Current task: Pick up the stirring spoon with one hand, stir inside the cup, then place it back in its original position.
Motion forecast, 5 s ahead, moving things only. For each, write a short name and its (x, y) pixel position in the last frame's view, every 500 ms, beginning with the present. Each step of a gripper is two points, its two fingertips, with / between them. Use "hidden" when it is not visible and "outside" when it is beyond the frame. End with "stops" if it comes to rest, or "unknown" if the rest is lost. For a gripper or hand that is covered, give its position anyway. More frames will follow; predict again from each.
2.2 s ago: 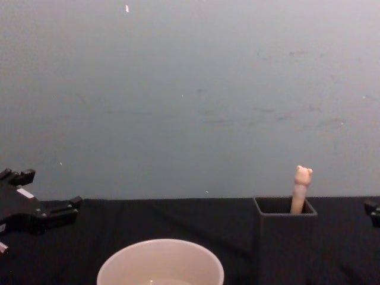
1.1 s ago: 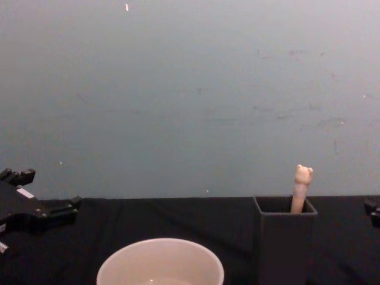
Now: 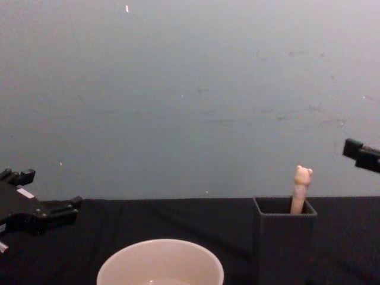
metal spoon with bear-shaped handle: (294, 224) (294, 224) (294, 224) (294, 224) (295, 224) (295, 224) (295, 224) (296, 223) (296, 215) (295, 190) (296, 153)
robot's right gripper: (349, 147)/outside (312, 177)/(351, 164) (291, 184)/(330, 171) (281, 183)/(320, 172) (281, 183)/(319, 172) (284, 182)/(316, 172) (293, 179)/(308, 175) (298, 178)/(306, 176) (294, 171)/(302, 169) (299, 138)/(307, 138) (308, 95)/(316, 96)

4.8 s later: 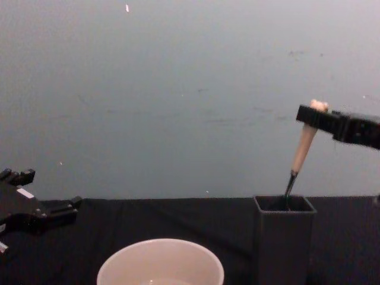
metal spoon with bear-shaped handle: (296, 167) (296, 131) (264, 129) (237, 166) (211, 202) (199, 225) (190, 245) (175, 244) (160, 244) (167, 236) (190, 236)
robot's right gripper: (304, 113)/(312, 113) (308, 75)/(316, 76) (275, 71)/(283, 73) (231, 103)/(240, 102) (207, 140)/(215, 138) (196, 165)/(204, 161) (181, 189)/(190, 184) (157, 199)/(166, 193) (143, 199)/(153, 193) (155, 181)/(164, 176) (185, 181)/(193, 175)

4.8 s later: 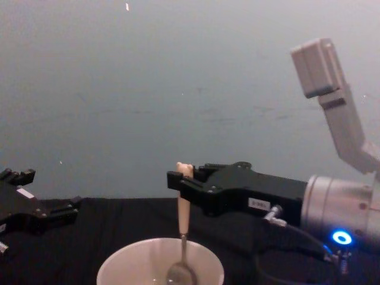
metal spoon with bear-shaped handle: (183, 230) (201, 245) (174, 264) (151, 262) (164, 237) (184, 238) (197, 242) (184, 236) (171, 231) (185, 226) (198, 242)
robot's right gripper: (173, 178)/(182, 172) (195, 191)/(203, 184) (172, 211)/(180, 202) (141, 206)/(150, 198) (154, 183)/(163, 177) (180, 179)/(189, 173) (193, 193)/(201, 187) (176, 199)/(184, 191) (158, 177)/(167, 170) (179, 172)/(187, 167) (194, 184)/(202, 178)

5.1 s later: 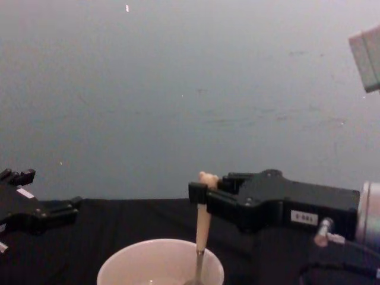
metal spoon with bear-shaped handle: (200, 246) (178, 262) (162, 244) (180, 228) (191, 213) (203, 185) (222, 155) (250, 137) (281, 124) (300, 130) (299, 151)
robot's right gripper: (195, 190)/(202, 184) (170, 203)/(178, 195) (156, 188)/(165, 182) (177, 176)/(185, 171) (190, 159)/(199, 155) (204, 128)/(213, 126) (225, 93)/(234, 93) (263, 77)/(271, 78) (294, 68)/(302, 69) (316, 70)/(323, 72) (317, 88)/(325, 89)

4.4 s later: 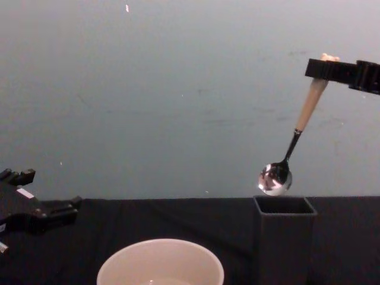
metal spoon with bear-shaped handle: (300, 126) (300, 147) (299, 168) (298, 188) (296, 203) (296, 216) (296, 218) (296, 219) (296, 221) stops
robot's right gripper: (313, 69)/(320, 71) (319, 83)/(327, 84) (311, 112)/(318, 112) (299, 138)/(307, 136) (293, 159)/(300, 157) (291, 169)/(298, 167) (291, 173)/(298, 170) (291, 173)/(299, 170) (287, 174)/(300, 169) (279, 177)/(307, 166) (278, 173)/(313, 160)

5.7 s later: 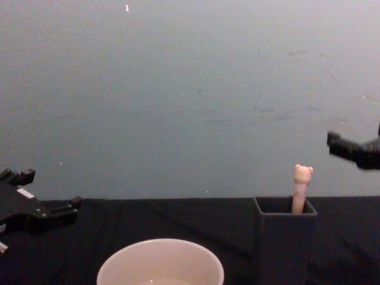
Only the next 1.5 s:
robot's right gripper: (333, 143)/outside (338, 207)/outside stops

